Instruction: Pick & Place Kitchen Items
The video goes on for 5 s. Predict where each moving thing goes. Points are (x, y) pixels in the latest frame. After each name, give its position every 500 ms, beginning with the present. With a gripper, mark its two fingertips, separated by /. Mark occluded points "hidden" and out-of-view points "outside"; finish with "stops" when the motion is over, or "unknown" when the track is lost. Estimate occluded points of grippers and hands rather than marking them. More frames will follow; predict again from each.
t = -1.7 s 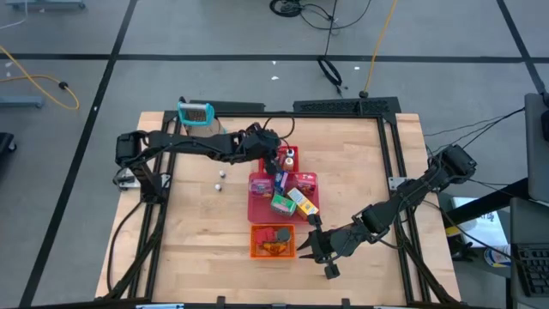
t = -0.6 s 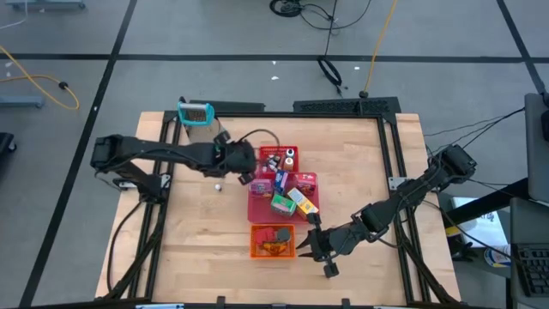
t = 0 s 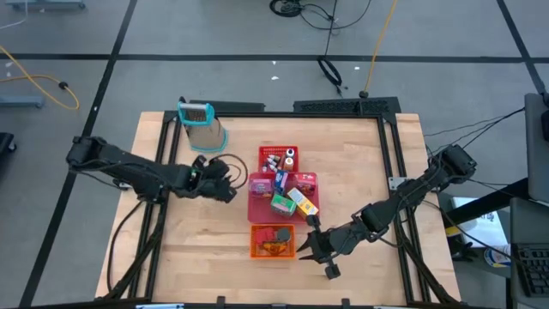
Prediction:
small white-capped bottle: hidden hidden hidden hidden hidden (237, 184) (247, 170) (258, 158) (266, 157) (271, 157) (273, 158)
robot's left gripper: (227, 169)/(232, 175) (223, 180)/(228, 187) (217, 181)/(222, 188) (219, 186)/(224, 192) (227, 190)/(228, 192) (236, 191)/(237, 193) (253, 171)/(253, 173) (263, 160)/(264, 162) (270, 158)/(271, 160) (273, 157)/(274, 160) (272, 156)/(276, 163)

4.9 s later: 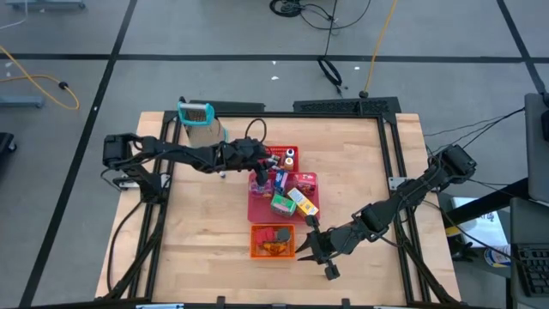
small white-capped bottle: (222, 174) hidden hidden hidden hidden hidden hidden hidden hidden (266, 154) hidden
robot's left gripper: (272, 156)/(276, 163) (252, 153)/(257, 161) (230, 157)/(236, 164) (221, 163)/(227, 168) (225, 166)/(230, 171) (223, 170)/(229, 176) (230, 173)/(231, 175) (238, 168)/(239, 170) (255, 148)/(257, 150) (269, 151)/(271, 153) (277, 152)/(278, 155)

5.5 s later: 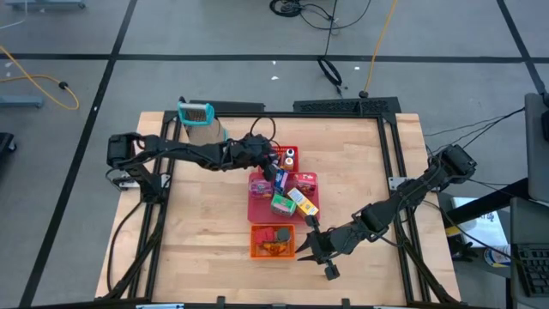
robot's left gripper: (276, 151)/(279, 156) (275, 153)/(280, 161) (259, 165)/(260, 174) (220, 166)/(221, 177) (203, 161)/(206, 171) (208, 167)/(209, 178) (214, 169)/(215, 179) stops
robot's right gripper: (298, 260)/(295, 254) (298, 260)/(295, 254) (296, 256)/(294, 250) (307, 219)/(306, 213) (352, 171)/(351, 165) (403, 136)/(402, 131) (389, 146)/(388, 141) (344, 166)/(345, 162) stops

